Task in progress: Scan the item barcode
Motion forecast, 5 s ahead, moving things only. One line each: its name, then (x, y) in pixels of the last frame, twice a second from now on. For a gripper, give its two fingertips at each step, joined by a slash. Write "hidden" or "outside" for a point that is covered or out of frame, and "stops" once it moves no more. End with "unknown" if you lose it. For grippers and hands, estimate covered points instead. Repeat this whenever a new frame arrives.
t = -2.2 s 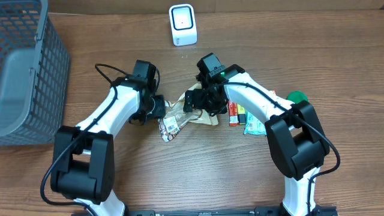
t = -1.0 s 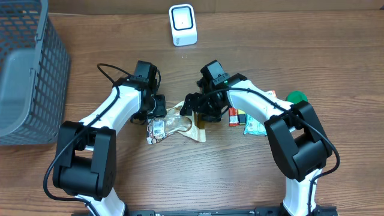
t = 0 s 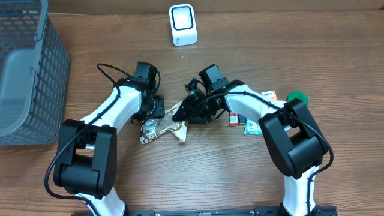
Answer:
beige and clear snack pouch: (166, 124) (164, 123) (163, 123) (163, 122) (169, 116) (175, 110) (182, 100) (189, 78) (194, 16) (190, 4) hidden
robot's left gripper: (150, 116)/(160, 115) (149, 115)/(159, 114) (142, 101)/(153, 99) (106, 80)/(125, 75) (92, 82)/(121, 75) stops
robot's right gripper: (174, 121)/(180, 122) (170, 120)/(175, 121) (173, 124)/(176, 124) (175, 123)/(177, 123) (176, 123)/(178, 123) (188, 111)/(190, 111) (195, 99)/(196, 97) (201, 84)/(203, 83) (213, 16)/(216, 14) (207, 7)/(209, 5) outside

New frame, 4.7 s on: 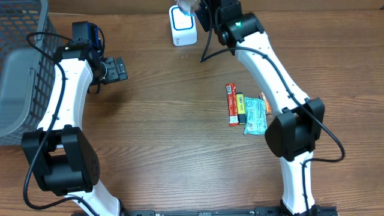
beige and clear snack pouch: (189, 3) hidden hidden hidden (184, 6) (176, 3) (182, 25) (209, 81) (220, 112) (209, 118) (209, 118)
robot's right gripper: (206, 5)/(209, 3) outside (201, 4)/(204, 3) (196, 11)/(199, 10) (184, 22)/(186, 20) (179, 24)/(182, 22) (188, 18)/(190, 17) (219, 79)/(222, 78) (227, 104)/(230, 103) (225, 101)/(249, 91) (222, 86)/(248, 76)

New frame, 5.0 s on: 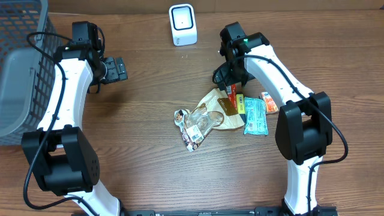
robot's right gripper: (222, 86)/(248, 76) (221, 81)/(246, 71) (221, 81)/(246, 71) (203, 76)/(230, 62) (222, 52)/(258, 37) (247, 53)/(291, 35) (280, 84)/(329, 63) (305, 138)/(354, 118) (314, 153)/(363, 135) (284, 126)/(327, 108) (266, 131)/(303, 112)

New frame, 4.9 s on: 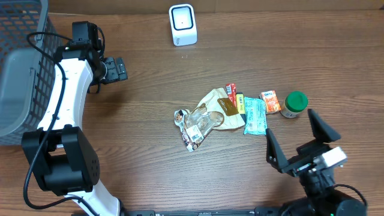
robot's left gripper: (92, 82)/(121, 75) (92, 82)/(121, 75) (92, 82)/(121, 75) (92, 82)/(121, 75) (92, 82)/(121, 75) (92, 82)/(121, 75) (90, 79)/(119, 72) (55, 61)/(94, 50) (52, 63)/(92, 52) (88, 111)/(123, 106) (96, 160)/(127, 155)
robot's right gripper: (269, 129)/(308, 110) (255, 130)/(288, 114) (248, 135)/(276, 120) (252, 132)/(282, 119) stops

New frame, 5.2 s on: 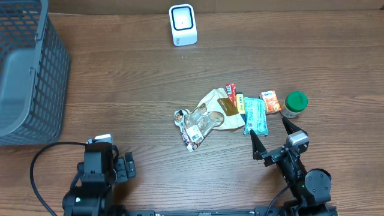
robot's left gripper: (95, 165)/(126, 159) (93, 159)/(124, 152) (82, 114)/(119, 111) (70, 122)/(111, 121) (78, 117)/(118, 120) (97, 124)/(129, 123) (98, 128)/(130, 126) stops

